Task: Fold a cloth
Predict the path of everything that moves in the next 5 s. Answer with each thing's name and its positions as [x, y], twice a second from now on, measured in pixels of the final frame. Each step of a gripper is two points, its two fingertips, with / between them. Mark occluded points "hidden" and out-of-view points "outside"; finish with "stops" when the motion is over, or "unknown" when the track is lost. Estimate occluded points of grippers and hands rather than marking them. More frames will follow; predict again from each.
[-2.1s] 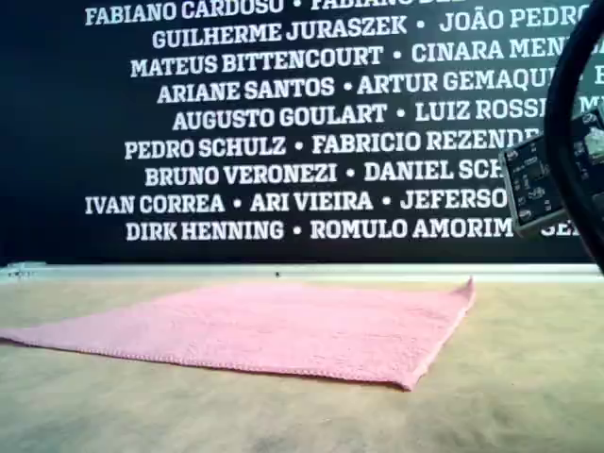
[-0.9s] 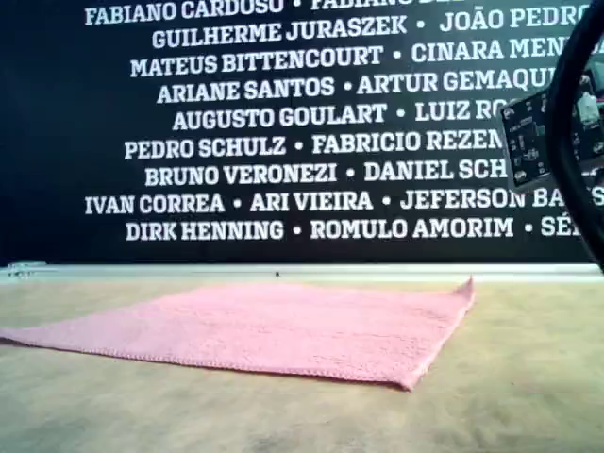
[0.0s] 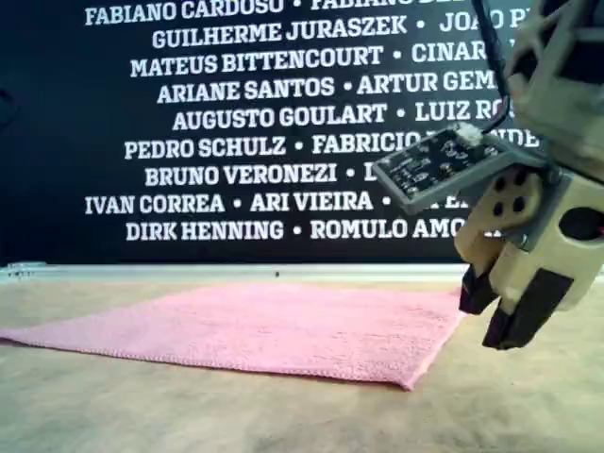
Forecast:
left gripper: outside outside outside outside [30, 302]/[2, 327] [34, 309]/[5, 334] [38, 317]/[8, 341] [42, 320]/[17, 341] [47, 322]/[29, 338] [51, 324]/[40, 336] [48, 320]/[37, 336]
right gripper: [468, 310]/[494, 346] [433, 328]/[461, 369] [398, 345]/[428, 391] [368, 351]/[397, 398] [350, 341]/[376, 386] [350, 340]/[375, 386] [350, 340]/[375, 386] [354, 345]/[373, 382] [359, 352]/[372, 377] [364, 359]/[370, 372] [384, 354]/[389, 367]

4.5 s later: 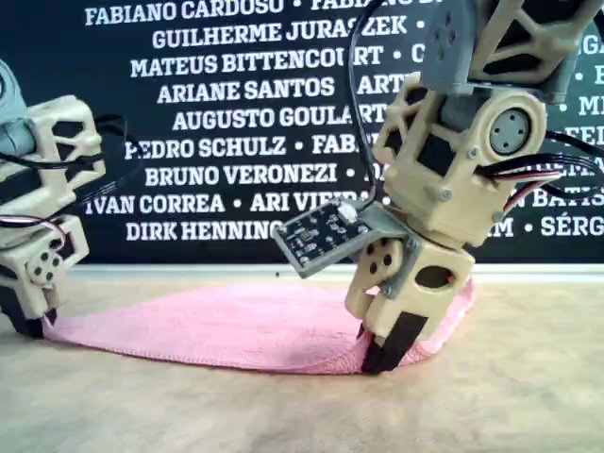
pink cloth: [274, 328] [274, 327] [266, 329] [264, 328] [269, 304] [279, 277] [281, 275] [282, 277] [279, 284] [276, 298] [279, 300]
left gripper: [51, 324]/[40, 336] [48, 320]/[37, 336] [13, 326]/[2, 350] [10, 325]/[0, 344] [118, 276]/[111, 284] [172, 247]/[166, 255] [165, 244]/[159, 251] [171, 246]/[165, 253] [166, 241]/[159, 249] [158, 226]/[147, 236] [106, 160]/[92, 171]
right gripper: [364, 359]/[370, 372] [384, 354]/[389, 367] [424, 347]/[429, 361] [419, 335]/[424, 346] [392, 238]/[396, 246] [392, 233]/[395, 240] [386, 231]/[390, 237] [395, 233]/[399, 238] [396, 235]/[402, 243] [404, 213]/[419, 223] [423, 152]/[436, 165]

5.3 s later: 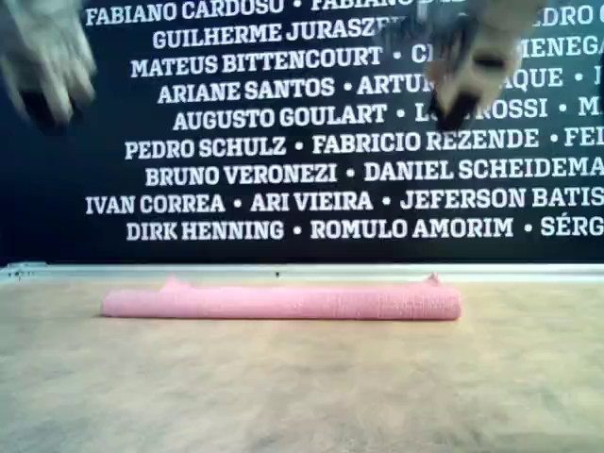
left gripper: [75, 120]/[59, 131] outside outside outside outside outside [56, 288]/[48, 293] [76, 295]/[69, 305] [108, 291]/[96, 317] [130, 285]/[115, 317] [136, 289]/[123, 315]
right gripper: [435, 115]/[446, 129] outside outside [543, 137]/[550, 150] [539, 182]/[547, 193] [497, 240]/[504, 249] [461, 268]/[469, 298] [452, 277]/[459, 320] [432, 283]/[440, 325] [418, 282]/[426, 322] [417, 287]/[425, 320]

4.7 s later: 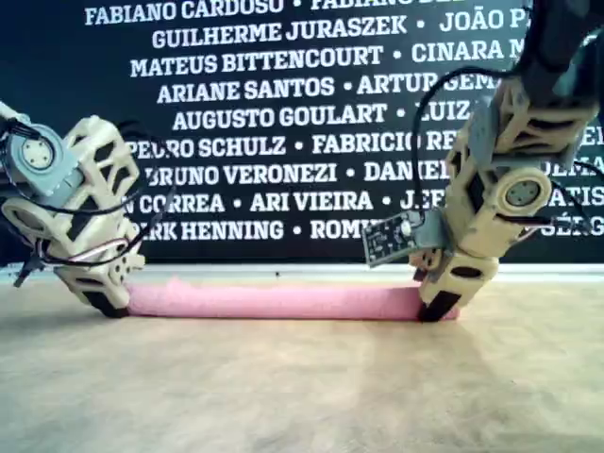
pink cloth: [283, 301] [283, 301] [284, 302] [283, 304] [278, 306] [268, 311] [256, 321] [253, 327] stops
left gripper: [137, 285]/[123, 315] [135, 292]/[124, 315] [137, 299]/[128, 313] [129, 307]/[121, 316] [105, 309]/[98, 319] [73, 307]/[65, 319] [44, 310]/[34, 330] [38, 317]/[21, 346] outside outside outside
right gripper: [417, 280]/[425, 320] [417, 292]/[425, 320] [418, 302]/[425, 320] [419, 310]/[425, 322] [423, 306]/[427, 317] [421, 302]/[425, 314] [416, 310]/[421, 325] [426, 305]/[432, 327] [438, 273]/[453, 305] [458, 268]/[475, 305] [479, 269]/[498, 311]

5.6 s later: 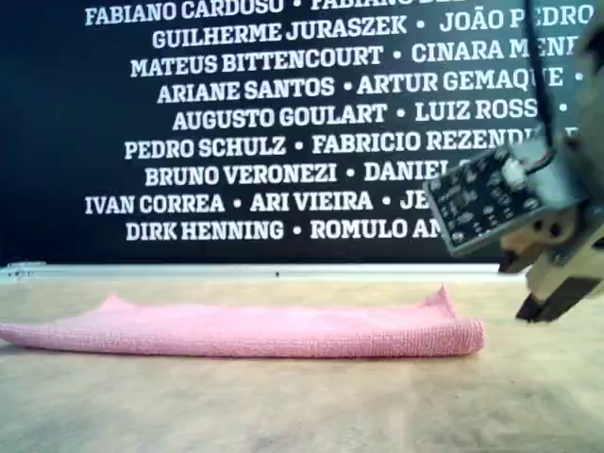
pink cloth: [253, 330] [253, 330] [253, 330] [252, 331] [255, 319] [229, 299] [181, 297] [155, 319] [149, 321] stops
right gripper: [504, 270]/[525, 319] [485, 308]/[504, 350] [447, 315]/[463, 355] [450, 337]/[457, 355] [418, 257]/[424, 265] [267, 187]/[274, 195] [144, 195]/[153, 205] [66, 263]/[79, 274] [73, 247]/[89, 259] [177, 220]/[191, 231] [338, 247]/[354, 262]

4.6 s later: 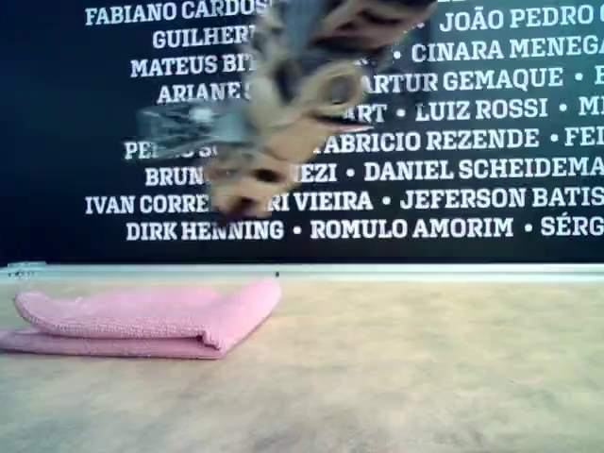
right gripper: [211, 213]/[224, 224] [370, 255]/[386, 272] [476, 45]/[482, 59] outside [514, 64]/[523, 76] [544, 128]/[552, 142] outside outside outside outside outside

